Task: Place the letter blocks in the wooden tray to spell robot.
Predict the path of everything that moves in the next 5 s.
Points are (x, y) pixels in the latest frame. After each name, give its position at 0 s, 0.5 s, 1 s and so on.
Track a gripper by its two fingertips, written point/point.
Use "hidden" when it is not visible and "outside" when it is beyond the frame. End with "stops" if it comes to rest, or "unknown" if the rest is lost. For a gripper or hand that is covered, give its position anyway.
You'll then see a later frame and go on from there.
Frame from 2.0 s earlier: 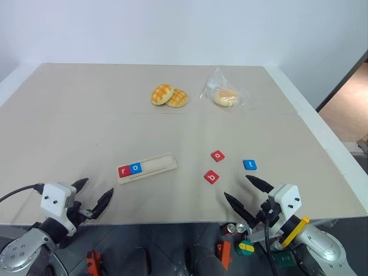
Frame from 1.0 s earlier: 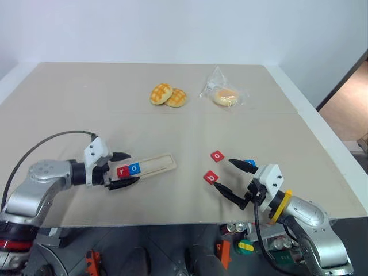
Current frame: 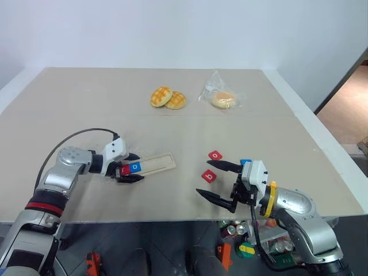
wooden tray: (147, 167) (164, 172) (178, 175) stops
red letter r block: (124, 170) (141, 172) (156, 174) (157, 174) stops
blue letter o block: (135, 167) (153, 171) (168, 174) stops
red letter b block: (209, 177) (212, 177) (214, 178) (215, 178) (216, 178) (219, 179) (218, 179) (217, 179) (222, 178) (228, 178) (235, 178)
left gripper: (140, 158)/(144, 177) (157, 161)/(160, 182) (172, 164)/(173, 186) (172, 163)/(173, 187) (173, 162)/(173, 187) (177, 165)/(180, 193) (173, 155)/(184, 180) (177, 159)/(187, 186) stops
right gripper: (206, 162)/(195, 189) (207, 162)/(197, 189) (208, 162)/(198, 189) (209, 163)/(200, 190) (210, 163)/(202, 191) (221, 158)/(216, 183) (220, 156)/(204, 174) (228, 167)/(209, 181) (232, 171)/(215, 181) (236, 176)/(222, 181) (241, 180)/(230, 182)

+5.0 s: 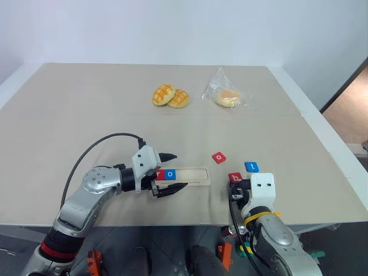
red letter b block: (235, 178) (243, 181) (246, 182) (245, 182) (245, 182) (243, 183) (231, 195) (204, 161) (188, 172) (186, 172) (183, 172)
left gripper: (177, 157)/(188, 183) (177, 155)/(188, 182) (179, 156)/(190, 182) (179, 154)/(191, 180) (185, 163)/(192, 193) (189, 167)/(193, 199) (189, 168)/(193, 199) (158, 156)/(170, 180) (148, 161)/(162, 184) (150, 162)/(164, 186) (152, 164)/(166, 188)
right gripper: (241, 180)/(230, 182) (249, 182)/(237, 183) (257, 152)/(235, 167) (247, 164)/(243, 186) (241, 174)/(240, 200) (241, 175)/(236, 200) (232, 190)/(227, 201) (206, 155)/(202, 167) (187, 166)/(187, 178) (184, 166)/(185, 178) (182, 166)/(183, 178)

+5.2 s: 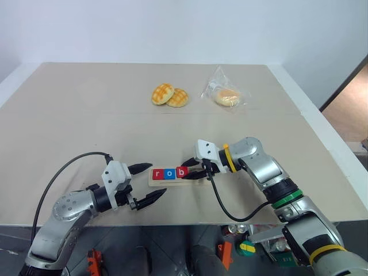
red letter o block: hidden hidden hidden hidden (219, 157) (219, 159) (219, 161) (235, 173) (236, 180) (234, 182) (233, 183)
left gripper: (153, 164)/(167, 189) (153, 165)/(167, 189) (153, 165)/(167, 189) (155, 166)/(169, 192) (161, 167)/(173, 194) (165, 166)/(177, 194) (169, 166)/(181, 193) (167, 166)/(177, 193) (165, 167)/(176, 194) (169, 168)/(179, 196) (172, 169)/(182, 196)
right gripper: (181, 166)/(182, 178) (180, 166)/(180, 178) (179, 165)/(180, 181) (193, 146)/(187, 165) (219, 139)/(201, 150) (222, 150)/(207, 156) (224, 160)/(212, 163) (241, 173)/(229, 173) (242, 179)/(229, 179) (236, 164)/(224, 178) (230, 159)/(223, 183)

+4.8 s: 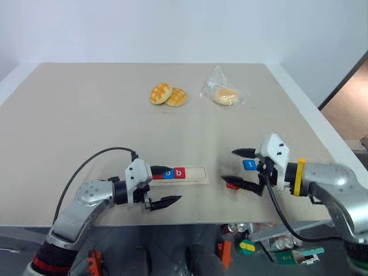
red letter o block: (233, 183) (234, 183) (235, 190) (198, 166) (193, 171) (188, 171) (187, 170) (187, 170) (187, 170) (187, 168) (187, 165)
left gripper: (172, 168)/(182, 196) (171, 170)/(182, 196) (173, 166)/(183, 193) (170, 164)/(181, 190) (165, 166)/(177, 190) (162, 167)/(174, 191) (161, 167)/(174, 191) (165, 163)/(178, 188) stops
right gripper: (232, 152)/(221, 177) (228, 169)/(226, 191) (228, 183)/(225, 194) (191, 160)/(189, 171) (186, 165)/(186, 177) (180, 166)/(182, 178) (179, 165)/(181, 177) (179, 165)/(180, 176) (179, 165)/(181, 176) (179, 163)/(181, 174) (179, 160)/(181, 171)

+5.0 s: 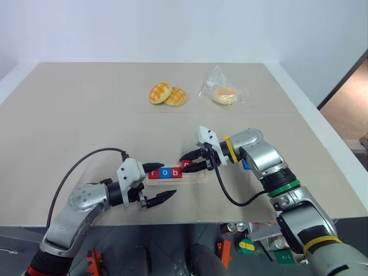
red letter o block: (187, 165) (186, 162) (186, 162) (186, 162) (186, 162) (186, 162) (186, 161) (185, 161) (187, 167) (190, 172) (190, 175)
right gripper: (179, 160)/(181, 171) (180, 154)/(180, 176) (186, 146)/(177, 164) (191, 146)/(177, 161) (195, 151)/(179, 165) (194, 156)/(179, 170) (190, 158)/(180, 167) (191, 158)/(183, 166) (192, 164)/(184, 172) (200, 159)/(187, 170) (202, 154)/(189, 173)

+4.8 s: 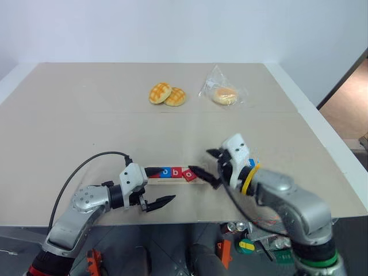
right gripper: (206, 151)/(188, 166) (198, 158)/(191, 181) (191, 168)/(191, 192) (191, 185)/(190, 187) (186, 183)/(185, 186) (186, 181)/(186, 183) (187, 178)/(186, 180) (191, 173)/(190, 175) (196, 168)/(195, 170) stops

